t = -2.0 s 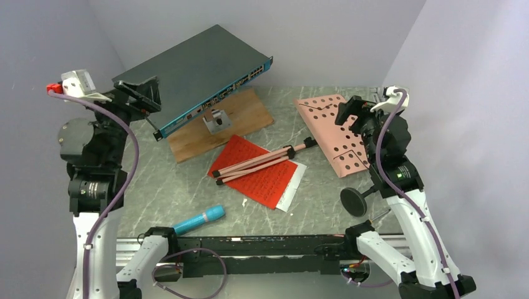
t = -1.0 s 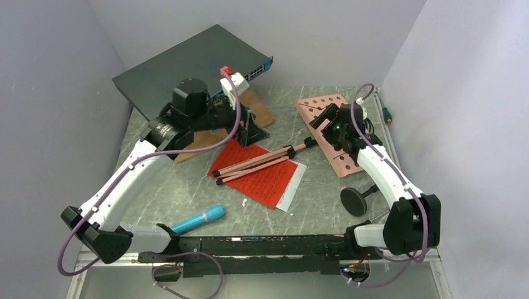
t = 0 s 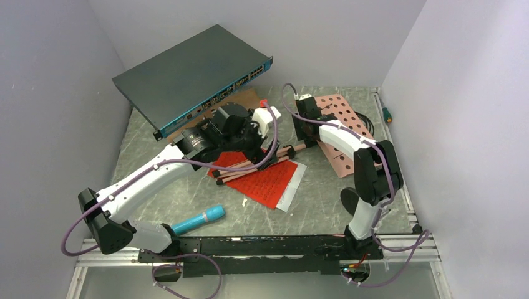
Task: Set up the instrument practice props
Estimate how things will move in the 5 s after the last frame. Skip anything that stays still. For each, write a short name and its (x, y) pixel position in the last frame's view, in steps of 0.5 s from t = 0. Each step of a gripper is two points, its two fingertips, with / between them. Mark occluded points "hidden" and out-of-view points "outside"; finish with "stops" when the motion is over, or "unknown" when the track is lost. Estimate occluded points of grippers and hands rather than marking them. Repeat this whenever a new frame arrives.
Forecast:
pink music stand: (312, 145) (314, 144) (317, 143) (318, 142) (317, 142) (311, 138) (303, 117) (323, 117) (347, 104) (350, 103) (319, 137)
robot's left gripper: (262, 139)/(277, 160) (264, 140)/(279, 161) (266, 141)/(281, 162) (264, 139)/(280, 160) (259, 137)/(276, 158) (249, 129)/(269, 148) (274, 142)/(293, 157) (295, 158)/(312, 170) (298, 164)/(312, 175) (297, 163)/(306, 170) (278, 166)/(288, 173)
robot's right gripper: (302, 135)/(313, 133) (294, 129)/(310, 134) (299, 140)/(309, 150) (301, 144)/(306, 151) (303, 145)/(306, 149) (302, 137)/(305, 140) (296, 131)/(300, 132) (316, 132)/(320, 134) (327, 124)/(331, 126) (326, 125)/(330, 127) (313, 121)/(334, 122)

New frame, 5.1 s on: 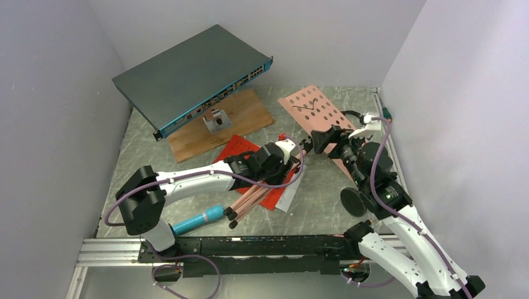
pink music stand: (308, 148) (308, 137) (300, 129) (308, 138) (318, 151) (319, 153) (318, 149) (322, 120) (333, 94) (345, 86) (351, 83)
robot's left gripper: (276, 171)/(285, 178) (279, 162)/(289, 166) (277, 152)/(288, 151) (284, 163)/(294, 164) (287, 172)/(297, 178) (286, 171)/(295, 178) (284, 171)/(293, 177) (289, 161)/(304, 172) (295, 141)/(309, 150) (296, 156)/(307, 161) (297, 153)/(307, 157)
robot's right gripper: (313, 131)/(334, 131) (307, 147)/(325, 158) (312, 140)/(321, 158) (307, 134)/(314, 147) (301, 144)/(311, 155) (303, 152)/(317, 163) (306, 156)/(309, 161) (314, 141)/(317, 144) (315, 123)/(319, 124) (320, 107)/(324, 108) (323, 106)/(327, 107)

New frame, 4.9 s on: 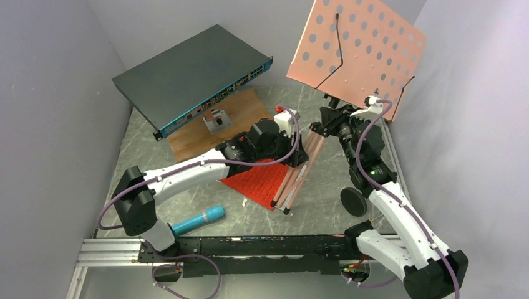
pink music stand: (350, 83) (349, 79) (333, 73) (320, 71) (323, 68) (328, 67) (345, 69) (357, 67) (354, 64) (352, 61) (352, 55)
robot's left gripper: (296, 152)/(308, 157) (306, 154)/(307, 155) (302, 149)/(304, 150) (297, 151)/(299, 152) (289, 145)/(291, 146) (291, 145)/(293, 146) (288, 143)/(296, 147) (297, 134)/(309, 140) (295, 137)/(301, 140) (282, 139)/(292, 145) (270, 128)/(289, 136)
robot's right gripper: (323, 106)/(327, 107) (326, 105)/(330, 106) (316, 94)/(321, 92) (311, 90)/(316, 87) (311, 81)/(316, 79) (312, 81)/(317, 79) (328, 79)/(334, 77) (332, 76)/(338, 74) (328, 75)/(333, 74) (328, 72)/(333, 71) (325, 69)/(331, 68)

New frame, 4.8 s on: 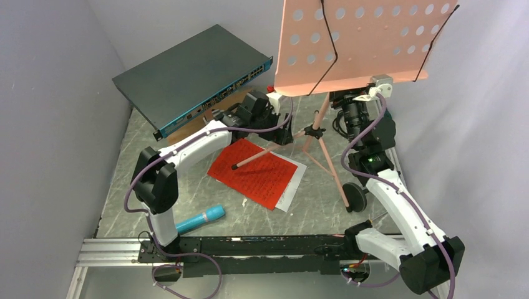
pink music stand: (355, 57) (345, 51) (343, 47) (359, 48) (372, 50) (372, 52) (364, 56) (365, 58) (366, 58) (365, 58) (359, 57)
red music sheet: (253, 171) (256, 158) (257, 152) (257, 150) (256, 149) (251, 157) (246, 165) stops
white music sheet: (262, 173) (262, 173) (262, 173) (262, 173) (262, 173) (256, 180) (251, 185) stops
robot's left gripper: (273, 133)/(292, 140) (262, 124)/(282, 132) (261, 139)/(279, 145) (259, 169)/(276, 176) (264, 166)/(282, 173) (251, 178)/(270, 183) (244, 178)/(265, 182) (291, 138)/(310, 145) (305, 132)/(320, 137) (320, 138)/(330, 142) (325, 144)/(327, 145)
robot's right gripper: (332, 70)/(338, 69) (323, 59)/(329, 58) (327, 51)/(333, 52) (345, 46)/(351, 46) (353, 45)/(360, 46) (358, 49)/(364, 50) (345, 60)/(352, 61) (348, 64)/(354, 65) (349, 63)/(355, 65) (347, 63)/(353, 65) (342, 63)/(349, 65)

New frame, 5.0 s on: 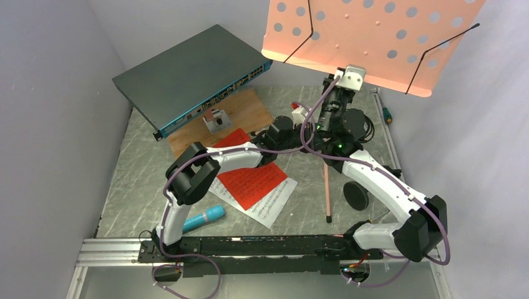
robot's right gripper: (342, 64)/(348, 65) (336, 69)/(347, 71) (340, 95)/(370, 97) (338, 140)/(361, 146) (350, 132)/(359, 143) (336, 133)/(342, 137) (329, 133)/(334, 132) (328, 129)/(329, 128) (331, 128)/(331, 128) (333, 150)/(333, 150) (332, 140)/(343, 143)

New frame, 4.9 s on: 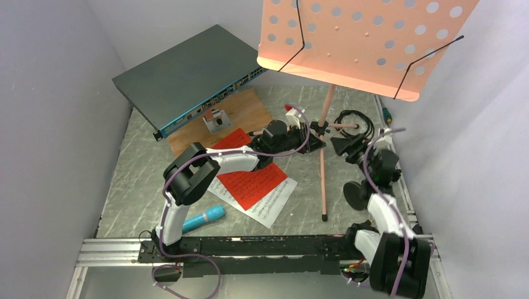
robot's right gripper: (333, 138)/(343, 143) (331, 131)/(339, 130) (329, 130)/(335, 129) (330, 128)/(334, 127) (331, 130)/(339, 130) (330, 134)/(337, 135) (329, 133)/(335, 134) (328, 131)/(334, 132) (331, 126)/(335, 126) (334, 125)/(342, 127) (328, 133)/(336, 134)

